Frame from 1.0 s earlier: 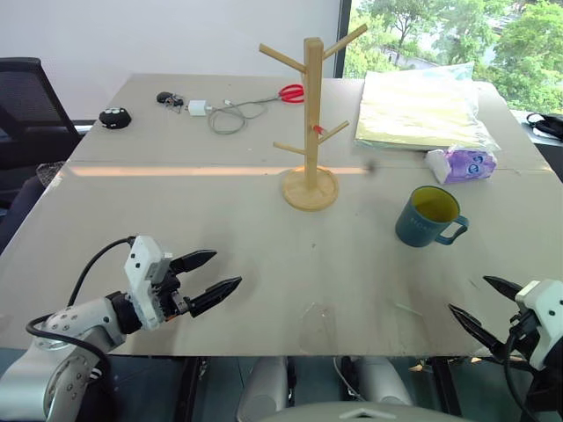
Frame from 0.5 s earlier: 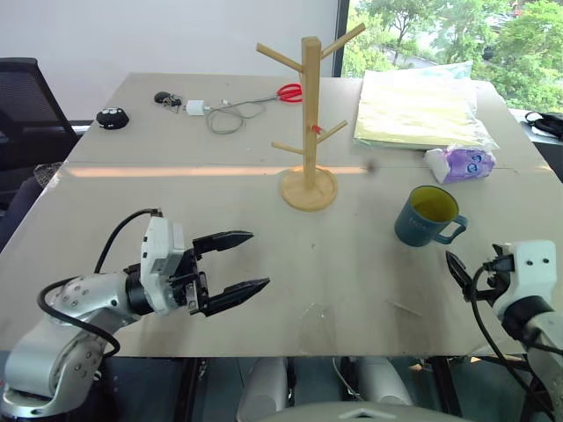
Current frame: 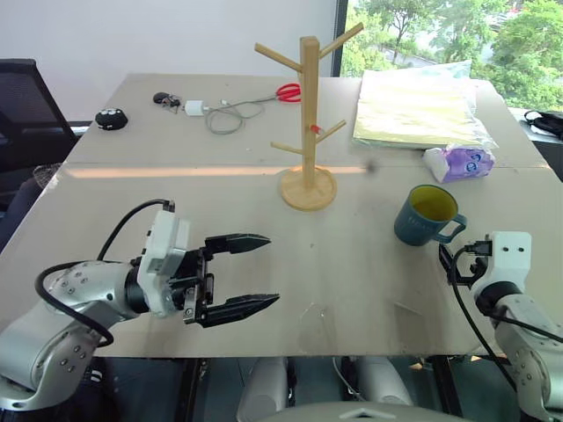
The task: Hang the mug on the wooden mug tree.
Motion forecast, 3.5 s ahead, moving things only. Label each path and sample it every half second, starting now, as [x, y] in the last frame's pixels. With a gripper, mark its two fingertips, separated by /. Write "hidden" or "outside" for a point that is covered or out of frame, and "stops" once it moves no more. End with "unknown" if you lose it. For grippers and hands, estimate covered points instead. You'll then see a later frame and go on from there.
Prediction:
teal mug with yellow interior: [427, 215] [426, 215] [385, 193] [345, 171] [315, 149] [303, 151] [309, 160] [312, 167]
left gripper: [271, 241]/[280, 296] [267, 238]/[275, 293] [238, 235]/[251, 282] [209, 232]/[227, 272] [183, 232]/[204, 269] [174, 234]/[194, 271] [189, 231]/[209, 265] [208, 231]/[230, 263]
right gripper: [440, 244]/[486, 236] [442, 232]/[464, 230] [406, 197]/[421, 191] [370, 162]/[379, 151] [341, 131]/[347, 118] [330, 133]/[338, 118] [346, 157]/[359, 137] [382, 196]/[399, 171]

